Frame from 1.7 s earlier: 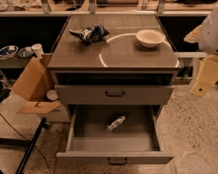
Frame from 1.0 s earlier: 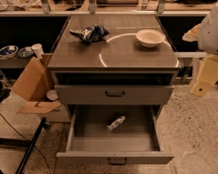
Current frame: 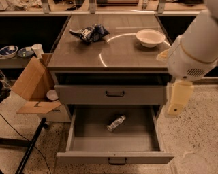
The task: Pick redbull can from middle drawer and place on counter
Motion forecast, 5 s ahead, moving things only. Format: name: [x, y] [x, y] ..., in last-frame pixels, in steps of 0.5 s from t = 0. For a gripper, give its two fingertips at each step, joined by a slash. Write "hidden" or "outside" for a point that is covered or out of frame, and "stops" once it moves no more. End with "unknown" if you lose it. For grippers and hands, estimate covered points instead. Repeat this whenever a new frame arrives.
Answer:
robot gripper with yellow fingers: [157, 58]/[172, 116] [134, 74]/[159, 126] [117, 86]/[152, 130] [108, 95]/[149, 132] [108, 95]/[149, 132] [106, 95]/[143, 129] [102, 96]/[137, 126] [96, 99]/[130, 124] [92, 105]/[122, 126] [90, 109]/[116, 127] [93, 112]/[118, 130]

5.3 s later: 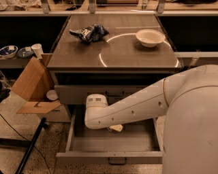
robot gripper with yellow fingers: [95, 113]/[121, 132] [101, 117]/[125, 135] [102, 117]/[127, 135] [103, 116]/[129, 135] [105, 113]/[130, 132] [107, 111]/[131, 128] [108, 109]/[131, 125] [107, 111]/[130, 126] [107, 113]/[129, 128] [110, 117]/[125, 126] [115, 119]/[122, 124]

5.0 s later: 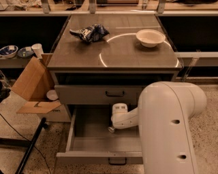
silver and blue Red Bull can: [117, 124] [118, 126] [119, 129] [122, 131] [125, 130] [133, 125] [141, 119] [144, 117] [149, 119] [156, 120] [163, 110]
robot gripper with yellow fingers: [115, 119]/[122, 124] [116, 120]/[123, 126] [117, 124]/[125, 130] [119, 125]/[128, 132] [123, 123]/[133, 131] [130, 117]/[141, 126] [138, 111]/[150, 121] [141, 109]/[154, 119] [145, 110]/[159, 121] [153, 110]/[167, 122] [160, 98]/[175, 111]

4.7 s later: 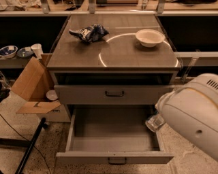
silver and blue Red Bull can: [160, 119] [164, 105] [164, 91] [164, 75] [163, 54] [149, 33] [138, 26] [130, 28] [127, 31] [127, 30] [128, 28]
robot gripper with yellow fingers: [156, 107]/[172, 120] [161, 93]/[177, 107] [161, 77]/[178, 91] [160, 60]/[178, 75] [158, 39]/[178, 52] [144, 20]/[164, 31] [133, 15]/[150, 24] [126, 17]/[141, 25] [123, 21]/[137, 29] [124, 20]/[138, 28] [124, 18]/[139, 26]

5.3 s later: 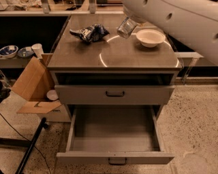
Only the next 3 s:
silver and blue Red Bull can: [128, 27] [127, 31] [126, 36] [126, 37] [123, 38] [122, 41] [122, 42]
robot gripper with yellow fingers: [124, 16]/[140, 25] [123, 21]/[138, 30] [121, 27]/[137, 35] [121, 28]/[135, 36] [118, 31]/[133, 37] [117, 34]/[131, 40] [117, 35]/[131, 41]

